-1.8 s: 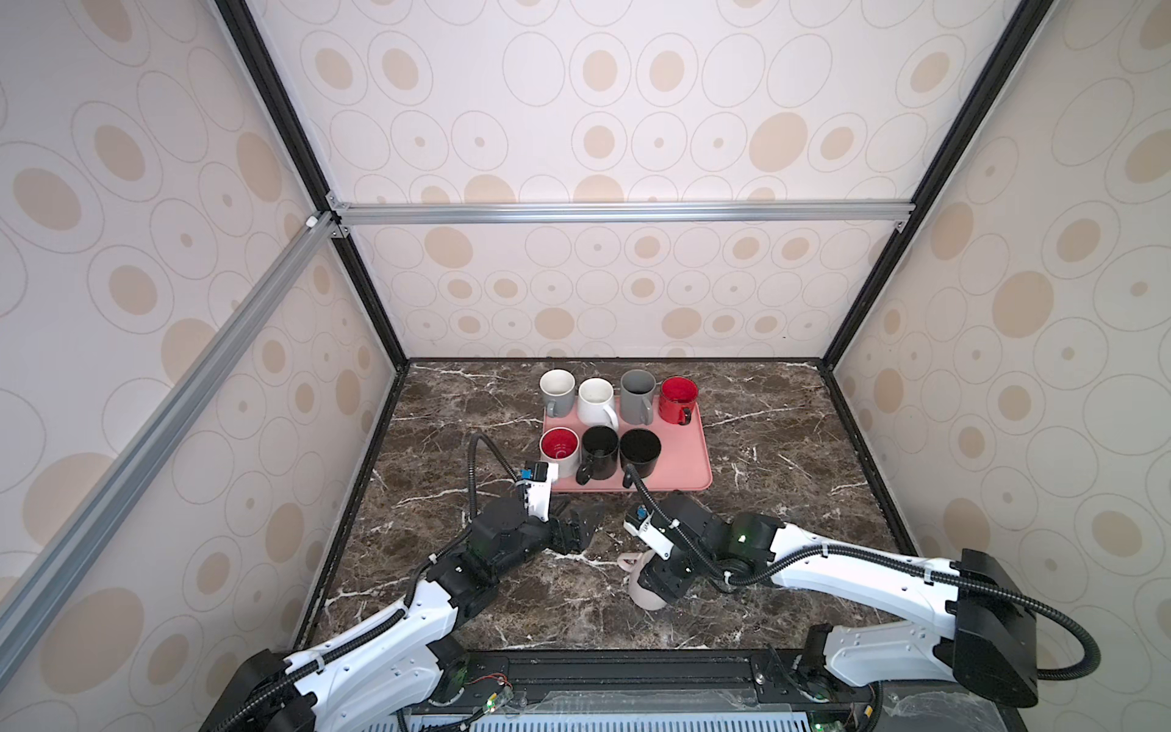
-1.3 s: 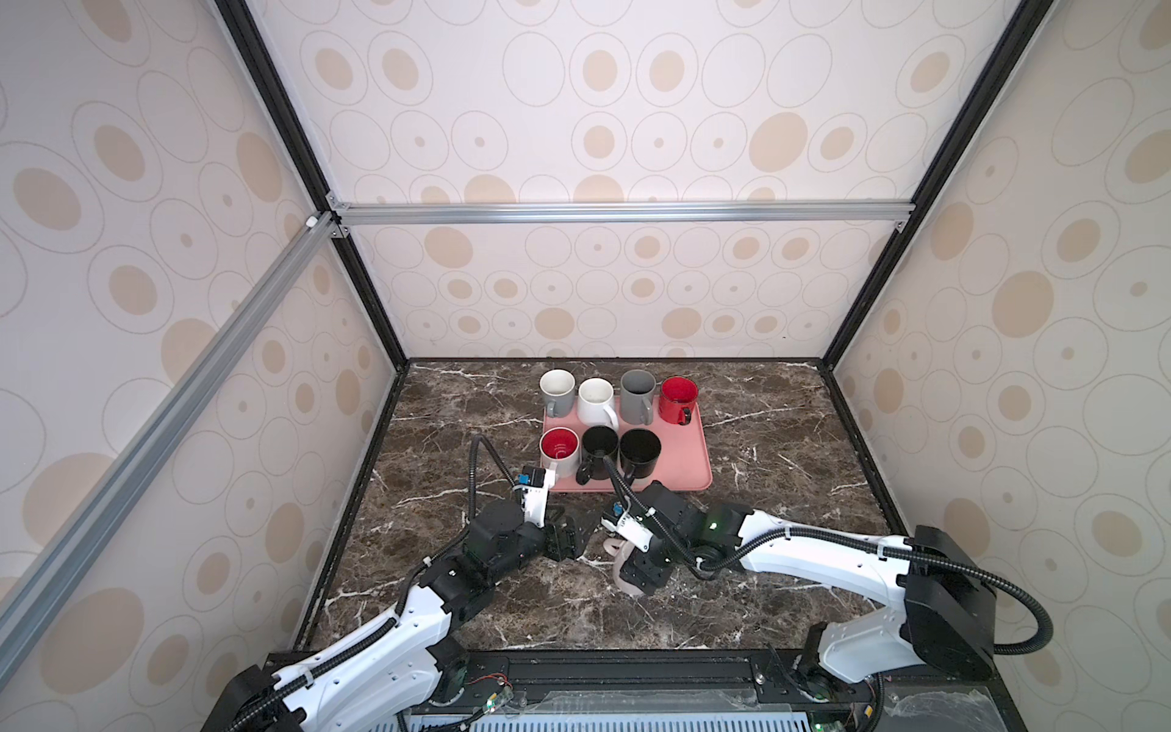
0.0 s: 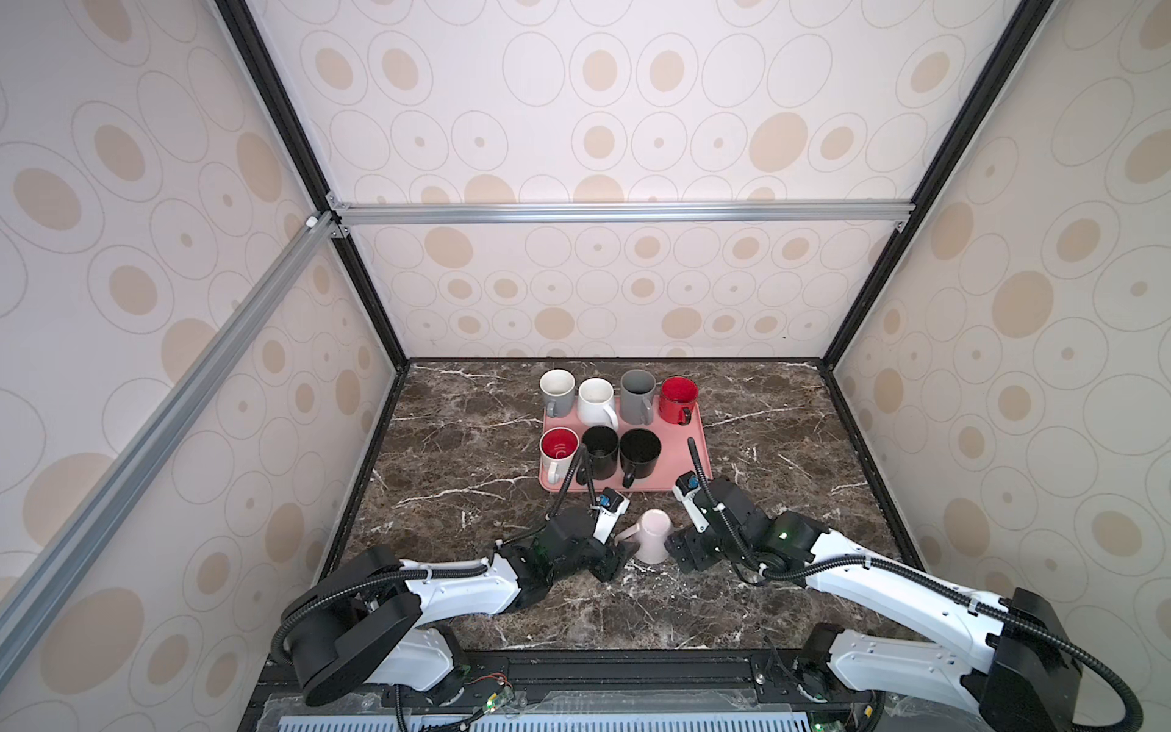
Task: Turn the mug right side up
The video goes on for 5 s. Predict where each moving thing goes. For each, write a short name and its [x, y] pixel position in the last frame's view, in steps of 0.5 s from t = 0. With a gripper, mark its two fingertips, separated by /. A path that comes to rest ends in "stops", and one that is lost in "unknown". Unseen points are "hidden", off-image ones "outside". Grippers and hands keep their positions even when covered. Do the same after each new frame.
pale pink mug: [653, 536] [659, 538] [659, 538] [657, 534] [656, 530] [654, 523] [650, 510] [626, 464] [609, 427] [604, 407] [604, 404]
left gripper: [631, 538]/[626, 554] [640, 540]/[637, 553] [644, 542]/[642, 553] [642, 542]/[640, 552] [640, 542]/[638, 551] [637, 538]/[636, 547] [632, 526]/[634, 534] [610, 487]/[615, 493] [596, 456]/[604, 460] [592, 441]/[602, 444] [591, 439]/[601, 442]
right gripper: [675, 562]/[670, 536] [679, 562]/[671, 534] [679, 562]/[671, 534] [680, 562]/[672, 534] [680, 562]/[673, 534] [684, 562]/[675, 534] [693, 562]/[679, 533] [676, 558]/[656, 527] [644, 528]/[633, 497] [615, 485]/[619, 459] [615, 462]/[614, 449]

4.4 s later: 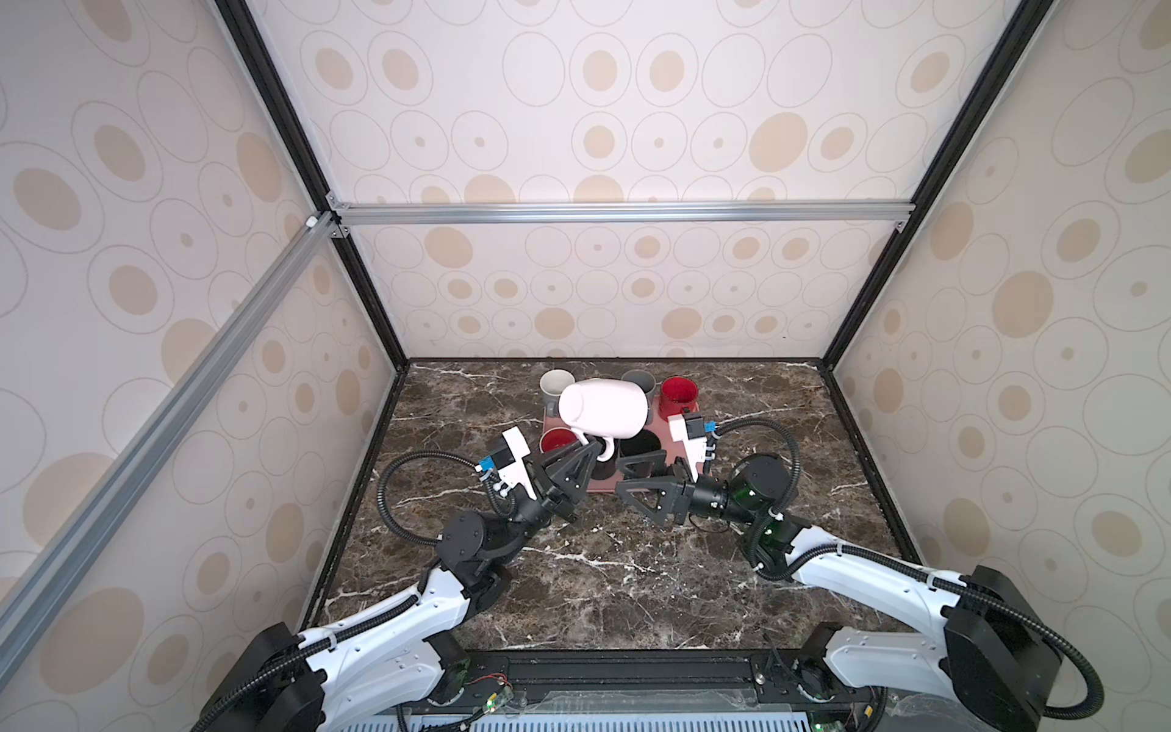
pale pink mug: [604, 408] [604, 404] [604, 404] [606, 404] [648, 412] [685, 441] [689, 448] stops
left gripper: [593, 441]/[602, 445] [591, 439]/[600, 443] [593, 437]/[602, 441] [571, 428]/[598, 445] [558, 430]/[589, 454] [543, 452]/[579, 468] [538, 453]/[574, 471] [536, 452]/[571, 472] [532, 452]/[569, 467] [523, 436]/[553, 444] [478, 433]/[511, 435]
right gripper: [615, 490]/[620, 461] [617, 465]/[615, 452] [608, 452]/[613, 439] [608, 448]/[613, 441] [651, 452]/[657, 445] [696, 478]/[703, 469] [697, 477]/[706, 469] [695, 476]/[706, 468] [694, 474]/[698, 455] [695, 474]/[691, 443] [699, 474]/[694, 442]

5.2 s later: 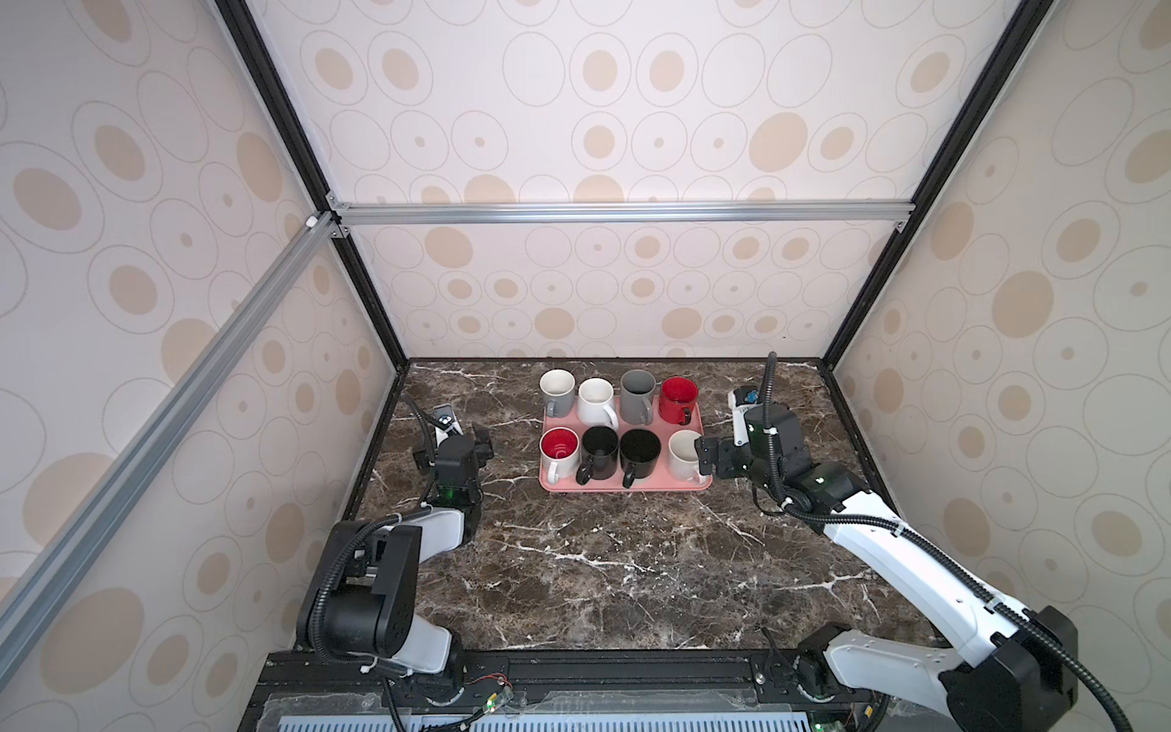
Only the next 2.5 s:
left gripper: [450, 439]/[489, 437] [452, 450]/[492, 449] [450, 463]/[491, 462] stops
right gripper: [701, 472]/[697, 441] [704, 467]/[703, 436] [715, 469]/[718, 440] [738, 478]/[742, 450] [751, 485]/[755, 458] [745, 489]/[748, 461]

